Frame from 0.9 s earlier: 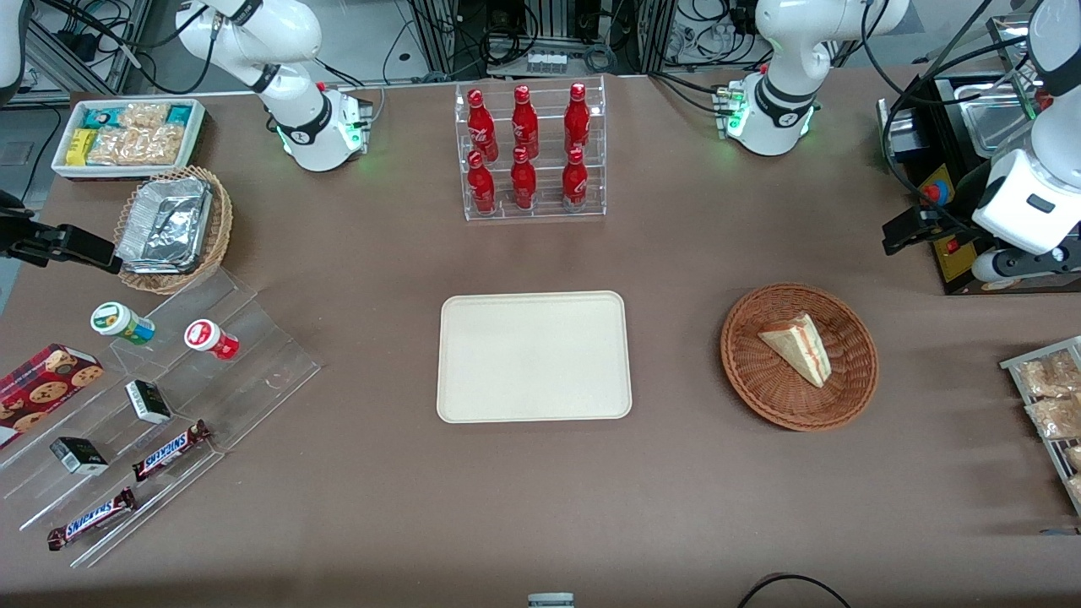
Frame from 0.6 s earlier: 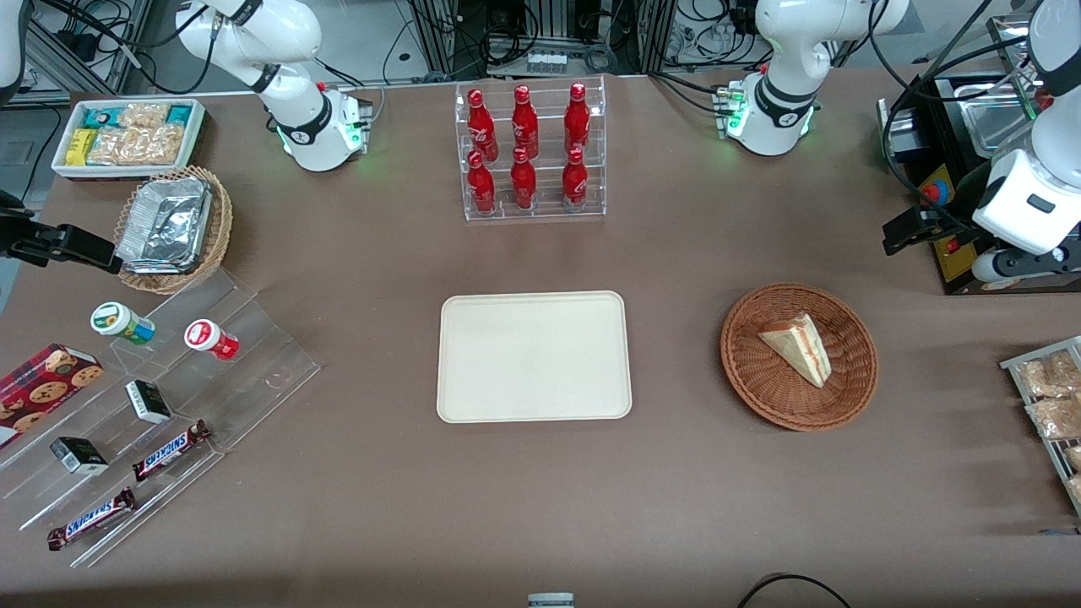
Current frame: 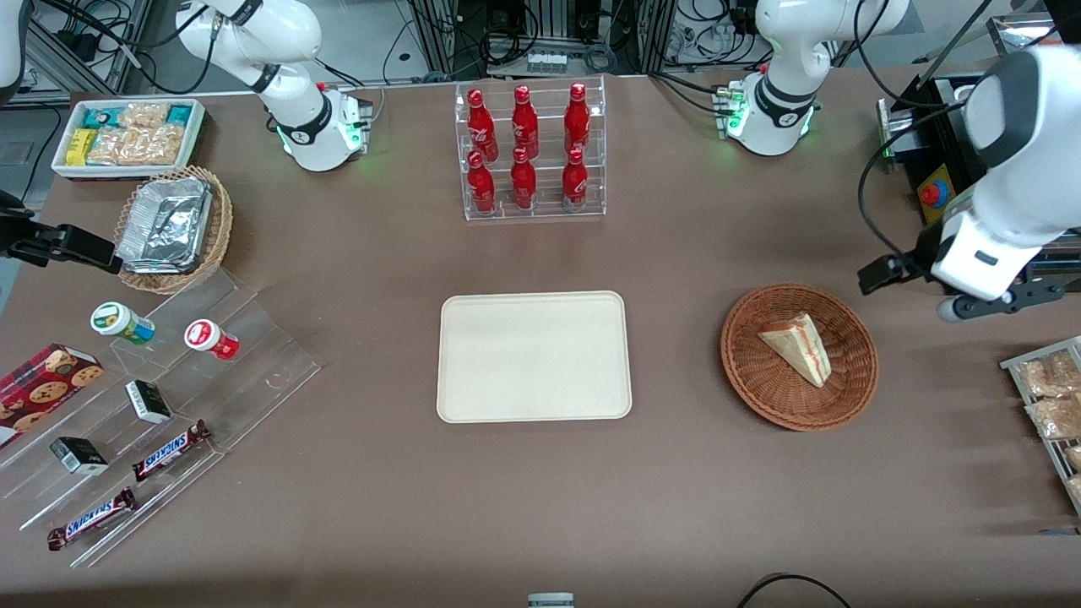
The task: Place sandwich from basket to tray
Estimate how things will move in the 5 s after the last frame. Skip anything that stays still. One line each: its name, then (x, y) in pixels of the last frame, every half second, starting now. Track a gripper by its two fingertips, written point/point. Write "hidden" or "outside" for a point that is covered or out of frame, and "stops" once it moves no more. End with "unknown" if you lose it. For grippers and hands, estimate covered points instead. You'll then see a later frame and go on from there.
wrapped triangular sandwich: (799, 348) (799, 348) (799, 348) (799, 348) (799, 348) (796, 351) (767, 356) (698, 356) (624, 356) (585, 358) (577, 354)
gripper: (866, 289)/(923, 275) (840, 322)/(881, 295) (801, 334)/(836, 305) (791, 343)/(823, 313) (792, 345)/(805, 329) (791, 342)/(797, 334) (767, 337)/(773, 332) (683, 325)/(691, 323) (604, 327)/(612, 326) (583, 335)/(591, 334) (572, 332)/(581, 332)

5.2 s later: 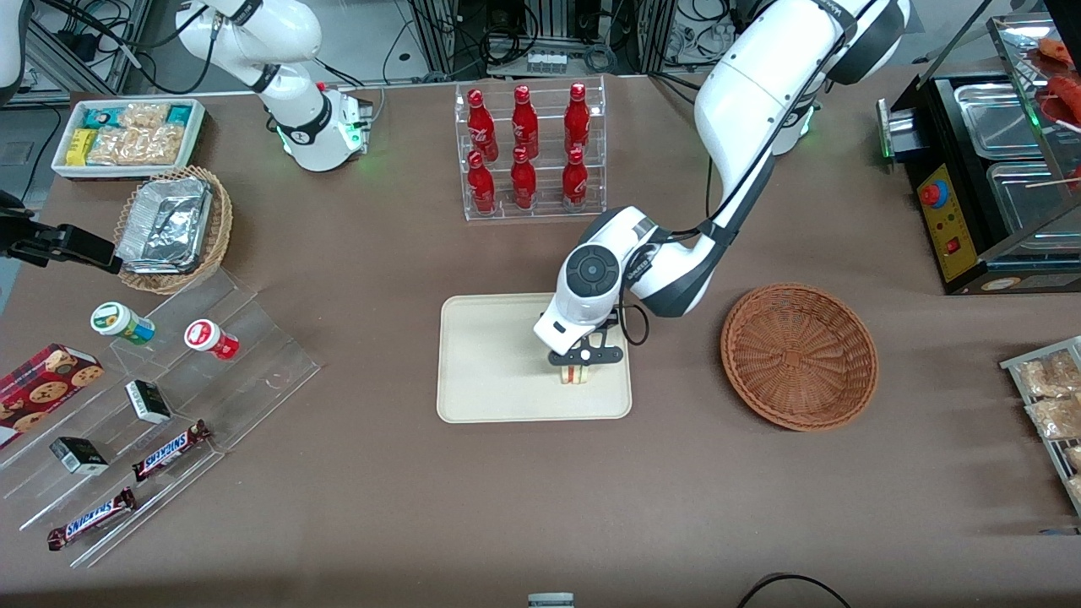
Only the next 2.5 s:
gripper: (565, 333)/(587, 331) (554, 339)/(600, 335) (588, 355)/(638, 346) (682, 369)/(734, 354) (783, 349)/(839, 334) (834, 300)/(896, 286)

